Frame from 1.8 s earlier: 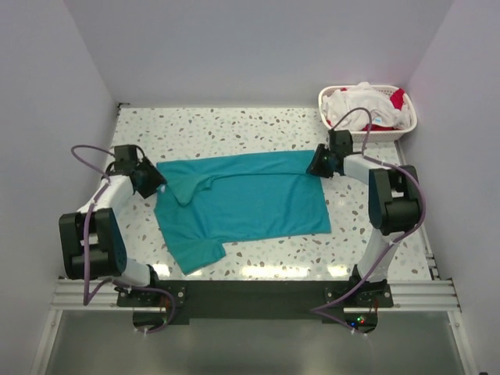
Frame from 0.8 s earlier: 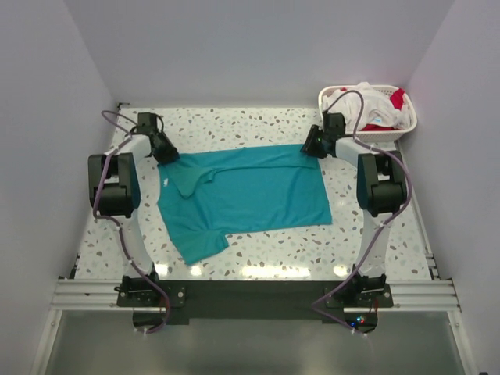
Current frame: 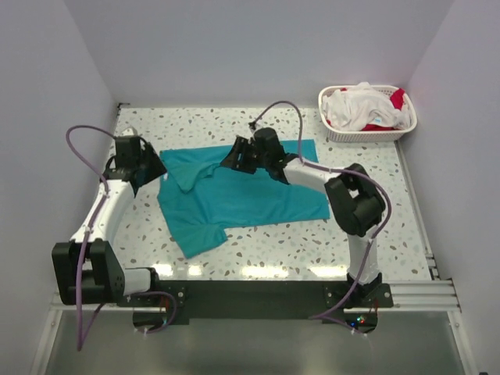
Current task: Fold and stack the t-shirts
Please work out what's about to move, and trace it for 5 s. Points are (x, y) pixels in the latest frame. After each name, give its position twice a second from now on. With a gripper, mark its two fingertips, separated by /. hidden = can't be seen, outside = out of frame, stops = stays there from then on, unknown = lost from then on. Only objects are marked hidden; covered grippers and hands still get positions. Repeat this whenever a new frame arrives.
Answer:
robot's left gripper: (152, 176)/(164, 168) (151, 194)/(164, 187) (152, 194)/(164, 187) (152, 194)/(165, 188) (152, 195)/(165, 188) (151, 195)/(164, 188) (151, 195)/(163, 188) (152, 210)/(161, 204) (153, 230)/(164, 223) (158, 232)/(169, 225) (165, 226)/(165, 226)
robot's right gripper: (222, 164)/(232, 167) (210, 175)/(217, 178) (209, 170)/(216, 174) (204, 167)/(211, 170) (207, 171)/(208, 171) (210, 171)/(210, 171) (212, 172)/(221, 174) (268, 166)/(285, 167) (287, 198)/(306, 198) (289, 202)/(308, 202) (296, 204)/(314, 203)

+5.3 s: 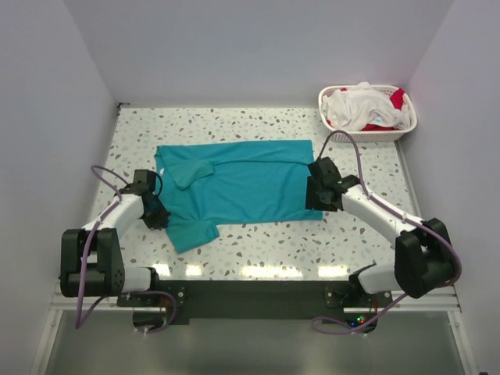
teal t-shirt: (237, 188) (237, 188) (237, 189) (237, 185) (237, 181) (237, 176) stops
robot's left gripper: (165, 226)/(165, 226) (167, 225)/(167, 225) (168, 224)/(168, 224) (165, 217)/(165, 217) (163, 200)/(163, 200) (164, 184)/(164, 184) (167, 184)/(167, 184) (153, 178)/(166, 170) (168, 217)/(186, 210) (179, 213)/(184, 211) (186, 168)/(186, 168)
robot's right gripper: (310, 207)/(323, 208) (317, 216)/(326, 217) (320, 218)/(321, 218) (326, 217)/(326, 217) (322, 198)/(322, 198) (319, 182)/(319, 182) (316, 185)/(318, 185) (312, 175)/(328, 177) (293, 200)/(312, 200) (288, 205)/(305, 204) (288, 206)/(306, 206)

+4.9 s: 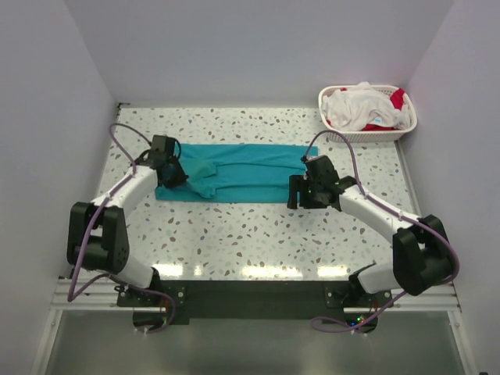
teal t-shirt: (239, 173) (239, 173) (239, 173) (237, 177) (233, 189) (234, 191) (238, 192) (244, 193) (250, 189) (253, 187) (253, 187)
robot's left gripper: (184, 182)/(185, 182) (190, 157)/(195, 155) (165, 179)/(176, 172) (166, 186)/(175, 180) (170, 152)/(182, 147) (177, 140)/(195, 134) (190, 165)/(207, 161) (215, 147)/(232, 145) (218, 140)/(241, 139) (199, 205)/(224, 204) (208, 250)/(231, 251)
robot's right gripper: (288, 206)/(306, 205) (291, 204)/(309, 204) (304, 192)/(318, 194) (301, 198)/(314, 200) (276, 273)/(292, 267) (274, 224)/(289, 218) (276, 225)/(286, 220) (264, 250)/(275, 245) (264, 229)/(283, 223) (291, 241)/(305, 239) (291, 247)/(297, 247)

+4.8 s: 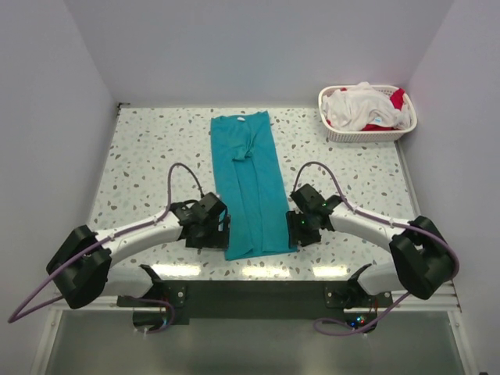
teal t-shirt: (253, 187) (253, 187) (252, 191) (250, 180) (249, 170) (246, 165) (245, 163) (245, 163) (245, 162) (240, 172) (236, 180)
robot's left gripper: (203, 247)/(226, 247) (212, 251)/(233, 250) (226, 258)/(226, 258) (218, 237)/(218, 237) (219, 180)/(219, 180) (215, 173)/(215, 173) (211, 172)/(216, 171) (201, 172)/(217, 168) (211, 196)/(223, 194) (208, 205)/(220, 203) (211, 212)/(223, 209)
robot's right gripper: (290, 246)/(301, 245) (293, 248)/(293, 248) (290, 255)/(290, 255) (284, 227)/(284, 227) (281, 183)/(281, 183) (278, 173)/(278, 173) (275, 173)/(280, 173) (262, 162)/(269, 160) (247, 186)/(249, 185) (252, 152)/(256, 151) (256, 172)/(261, 172)

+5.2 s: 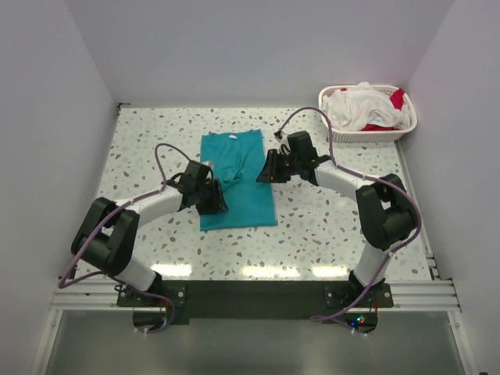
teal t-shirt: (236, 180) (236, 180) (236, 180) (235, 177) (238, 177) (238, 177) (238, 177) (238, 177) (238, 177) (238, 182) (247, 236)
robot's left gripper: (217, 211)/(227, 208) (206, 174)/(215, 170) (211, 188)/(218, 183) (201, 182)/(212, 174) (195, 185)/(213, 178) (193, 222)/(209, 218) (194, 225)/(210, 222) (195, 225)/(210, 223) (201, 223)/(213, 222) (209, 226)/(209, 226) (215, 293)/(215, 293)
robot's right gripper: (257, 180)/(262, 181) (256, 181)/(261, 182) (256, 183)/(261, 184) (258, 179)/(262, 181) (262, 182)/(275, 181) (272, 213)/(286, 210) (274, 219)/(283, 217) (276, 219)/(276, 219) (275, 219)/(275, 219) (276, 220)/(276, 220) (298, 269)/(298, 269)

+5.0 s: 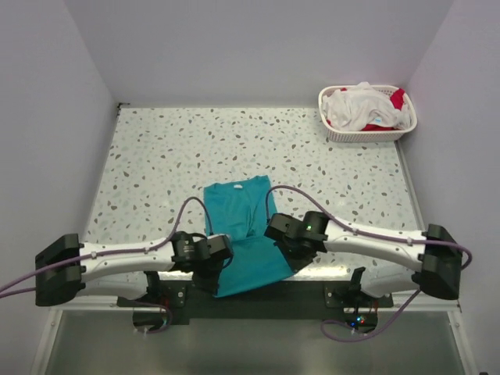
teal t-shirt: (246, 237) (252, 221) (246, 216) (245, 206) (245, 202) (241, 243) (239, 244) (240, 241) (242, 231) (240, 227) (238, 228)
robot's left gripper: (215, 291)/(215, 291) (217, 247)/(217, 247) (210, 222)/(210, 222) (210, 197)/(210, 197) (219, 188)/(219, 188) (211, 236)/(211, 236) (208, 221)/(208, 221) (209, 216)/(209, 216) (210, 207)/(210, 207) (204, 212)/(204, 212) (202, 209)/(202, 209)
robot's right gripper: (297, 269)/(297, 269) (296, 234)/(296, 234) (282, 208)/(282, 208) (280, 191)/(280, 191) (278, 194)/(278, 194) (274, 233)/(274, 233) (278, 241)/(278, 241) (282, 233)/(282, 233) (284, 230)/(284, 230) (272, 253)/(272, 253) (256, 256)/(256, 256)

